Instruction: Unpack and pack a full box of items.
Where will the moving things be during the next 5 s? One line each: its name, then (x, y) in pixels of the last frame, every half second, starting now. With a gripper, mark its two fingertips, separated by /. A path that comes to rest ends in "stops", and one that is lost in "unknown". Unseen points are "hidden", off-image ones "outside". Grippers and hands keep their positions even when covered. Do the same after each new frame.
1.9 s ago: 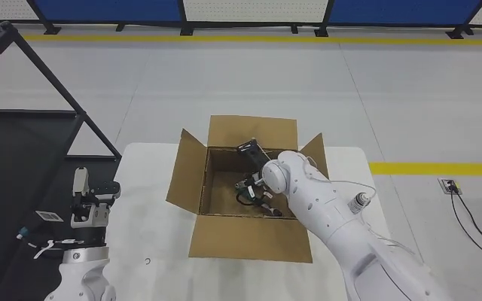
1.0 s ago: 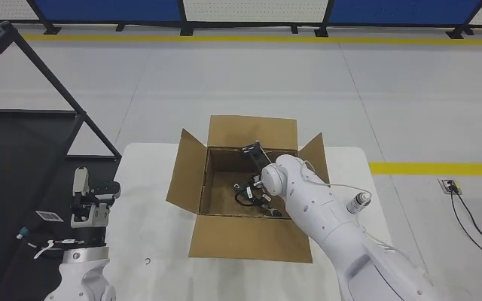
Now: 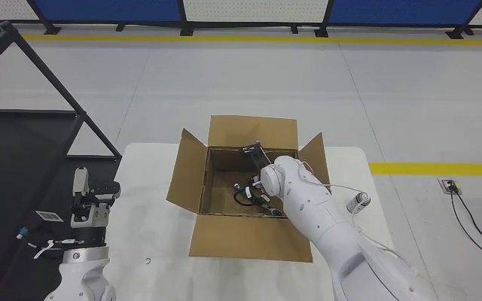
silver metal socket: hidden (254, 174) (254, 172) (258, 178) (258, 178) (266, 175) (287, 179) (293, 180) (339, 173) (369, 179) (360, 197)
robot's right gripper: (252, 182)/(260, 179) (250, 174)/(257, 171) (249, 173)/(256, 169) (253, 181)/(260, 176) (253, 181)/(260, 176) (254, 178)/(262, 172) (289, 185)/(297, 178) (289, 185)/(297, 177) (335, 171)/(344, 165) (374, 181)/(384, 178) (359, 200)/(368, 196)

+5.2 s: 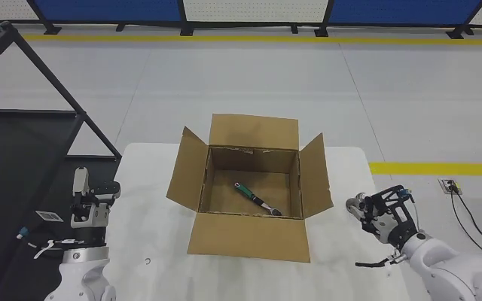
silver metal socket: (354, 205) (343, 210) (340, 208) (339, 207) (337, 206) stops
robot's right gripper: (351, 206)/(360, 202) (339, 210)/(349, 206) (337, 207)/(346, 205) (332, 210)/(341, 207) (331, 206)/(340, 204) (330, 206)/(338, 204) (329, 206)/(338, 204) (326, 206)/(341, 204) (325, 206)/(347, 203) (331, 201)/(357, 198) (345, 182)/(381, 176)

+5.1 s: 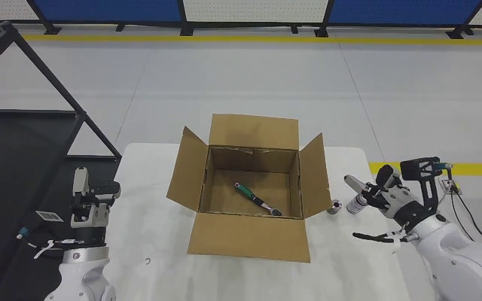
robot's left gripper: (109, 184)/(78, 169) (109, 184)/(78, 169) (109, 184)/(78, 169) (109, 184)/(78, 169) (109, 184)/(78, 169) (109, 184)/(78, 169) (113, 188)/(85, 176) (110, 190)/(78, 179) (110, 190)/(77, 180) stops
robot's right gripper: (343, 179)/(383, 171) (327, 189)/(364, 160) (317, 191)/(355, 159) (260, 186)/(301, 148) (231, 185)/(267, 151) (234, 186)/(270, 156) (236, 195)/(270, 168) (243, 201)/(275, 176) (247, 206)/(277, 181) (248, 209)/(273, 185) (252, 206)/(265, 195)

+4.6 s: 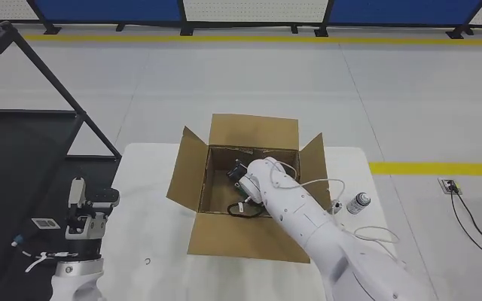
green-handled ratchet wrench: (258, 199) (258, 199) (256, 201) (255, 197) (255, 193) (251, 187) (246, 180) (240, 174) (238, 176) (234, 177) (238, 173)
robot's left gripper: (108, 190)/(75, 180) (107, 190)/(74, 180) (107, 190)/(75, 180) (106, 190)/(74, 180) (108, 189)/(77, 179) (114, 188)/(84, 177) (118, 188)/(91, 177) (120, 187)/(94, 176) (121, 187)/(95, 177) (122, 189)/(98, 179) (125, 189)/(101, 179)
robot's right gripper: (249, 208)/(272, 187) (252, 206)/(264, 196) (253, 210)/(262, 202) (253, 211)/(261, 204) (254, 201)/(255, 200) (249, 192)/(250, 191) (245, 186)/(246, 185) (237, 177)/(238, 176) (237, 182)/(237, 181) (231, 183)/(232, 181) (229, 179)/(230, 177)

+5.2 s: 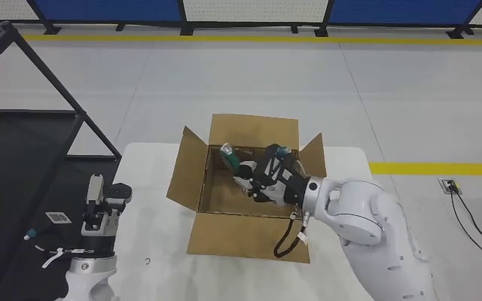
green-handled ratchet wrench: (240, 171) (309, 170) (338, 186) (367, 202) (379, 208) (378, 215) (377, 225) (376, 228) (375, 224) stops
robot's right gripper: (235, 175)/(236, 174) (296, 175)/(297, 174) (348, 186)/(349, 185) (373, 209)/(375, 209) (372, 210)/(373, 210) (368, 217)/(369, 217) (371, 228)/(373, 228) (371, 231)/(373, 232) (371, 225)/(373, 225) stops

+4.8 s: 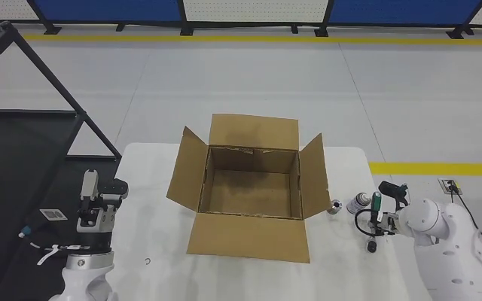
robot's left gripper: (116, 182)/(89, 172) (116, 182)/(89, 172) (116, 182)/(89, 172) (116, 182)/(89, 172) (116, 182)/(89, 172) (116, 182)/(89, 172) (116, 182)/(89, 172) (114, 186)/(89, 176) (115, 191)/(92, 182) stops
robot's right gripper: (372, 225)/(373, 226) (369, 227)/(371, 227) (366, 228)/(372, 230) (363, 226)/(376, 232) (363, 223)/(386, 232) (356, 225)/(392, 234) (355, 227)/(392, 235) (340, 207)/(365, 214) (331, 198)/(353, 203) (319, 187)/(344, 194) (312, 176)/(339, 185)

